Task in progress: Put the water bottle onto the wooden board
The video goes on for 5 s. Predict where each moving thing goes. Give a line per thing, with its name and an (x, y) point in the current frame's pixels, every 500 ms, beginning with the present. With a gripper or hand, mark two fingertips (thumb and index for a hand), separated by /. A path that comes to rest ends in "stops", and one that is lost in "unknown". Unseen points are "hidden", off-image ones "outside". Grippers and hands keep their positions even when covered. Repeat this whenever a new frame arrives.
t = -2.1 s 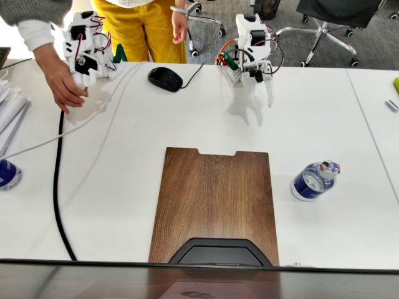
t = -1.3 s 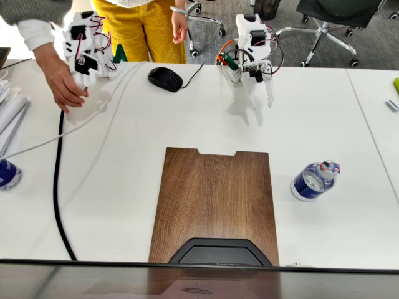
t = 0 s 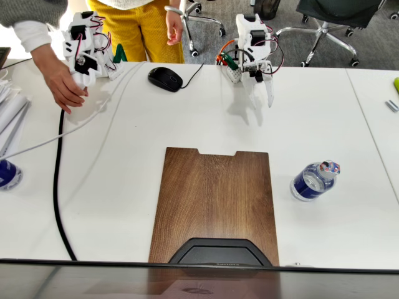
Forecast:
human hand on the left: (81, 86)/(88, 96) (76, 79)/(84, 90) (72, 72)/(81, 84) (70, 62)/(79, 70) (69, 51)/(81, 58) (67, 47)/(78, 57) (72, 50)/(85, 61) (75, 53)/(92, 63) (76, 61)/(94, 72) (79, 71)/(97, 81) (86, 86)/(107, 95)
human hand on the right: (170, 39)/(168, 44) (148, 38)/(144, 51) (122, 37)/(116, 62) (106, 39)/(95, 69) (101, 34)/(86, 52) (83, 12)/(77, 22) (80, 4)/(61, 13) (77, 2)/(50, 8) (70, 2)/(49, 9) (68, 8)/(50, 13) (71, 17)/(52, 20)
gripper: (257, 110)/(268, 108) (261, 102)/(274, 100) (275, 85)/(288, 81) (273, 86)/(288, 80) (281, 79)/(300, 69) (296, 86)/(318, 77) (307, 104)/(329, 98) (314, 105)/(337, 100) (303, 116)/(326, 114) (297, 127)/(318, 125) (301, 142)/(322, 140)

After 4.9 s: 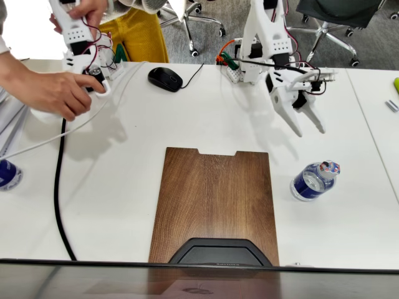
water bottle with blue label: (315, 181) (315, 181) (315, 181) (315, 181) (313, 182) (310, 182) (309, 182) (307, 182) (308, 179) (318, 164) (317, 155)
human hand on the left: (84, 82)/(104, 92) (94, 100)/(115, 108) (101, 110)/(122, 118) (104, 118)/(126, 125) (104, 124)/(126, 131) (101, 125)/(122, 133) (98, 117)/(116, 126) (94, 110)/(110, 119) (86, 97)/(100, 106) (63, 66)/(76, 73) (37, 53)/(51, 62)
human hand on the right: (70, 14)/(51, 19) (75, 28)/(55, 28) (80, 37)/(59, 38) (84, 43)/(62, 46) (84, 48)/(63, 51) (82, 50)/(61, 53) (81, 45)/(60, 50) (80, 40)/(59, 47) (78, 33)/(56, 43) (68, 17)/(48, 31) (57, 9)/(38, 25)
gripper: (303, 137)/(324, 135) (312, 158)/(334, 155) (322, 170)/(343, 166) (328, 176)/(349, 172) (329, 184)/(349, 181) (330, 185)/(349, 182) (328, 187)/(339, 185) (329, 186)/(340, 184) (332, 182)/(344, 180) (342, 152)/(356, 151) (336, 140)/(350, 140)

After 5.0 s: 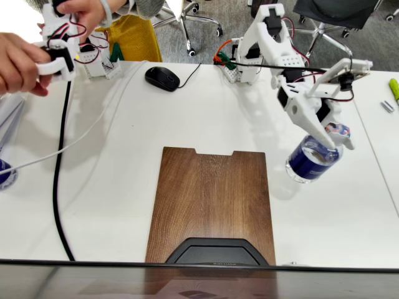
water bottle with blue label: (317, 155) (279, 156) (248, 154) (235, 153) (231, 157) (226, 168) (226, 172) stops
human hand on the left: (37, 53)/(51, 62) (14, 59)/(28, 67) outside outside outside outside outside (0, 120)/(5, 134) (0, 121)/(8, 137) (1, 124)/(12, 143) (1, 118)/(12, 134)
human hand on the right: (57, 9)/(38, 25) (47, 9)/(29, 24) (38, 10)/(22, 22) (33, 12)/(19, 22) (34, 23)/(19, 31) (35, 38)/(20, 44) (36, 42)/(20, 47) (36, 43)/(21, 48) (36, 44)/(21, 48) (36, 45)/(21, 49) (34, 37)/(20, 43)
gripper: (336, 140)/(350, 140) (284, 146)/(299, 147) (244, 144)/(259, 148) (229, 142)/(243, 146) (226, 147)/(240, 151) (220, 172)/(233, 175) (222, 177)/(235, 180) (222, 177)/(235, 181) (222, 179)/(234, 182) (222, 181)/(236, 185) (220, 180)/(251, 188)

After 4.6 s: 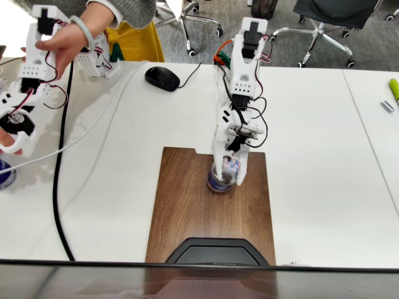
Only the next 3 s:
human hand on the left: (1, 125)/(13, 144) (1, 116)/(11, 132) (0, 110)/(10, 123) outside outside outside (12, 26)/(28, 34)
human hand on the right: (36, 45)/(21, 49) (34, 36)/(20, 41) (34, 25)/(20, 31) (41, 9)/(25, 17) (50, 6)/(36, 15) (62, 21)/(59, 32) (72, 32)/(77, 45)
gripper: (221, 181)/(237, 186) (220, 179)/(254, 188) (223, 164)/(261, 174) (223, 137)/(264, 149) (231, 105)/(270, 116) (228, 79)/(264, 88) (228, 64)/(261, 72)

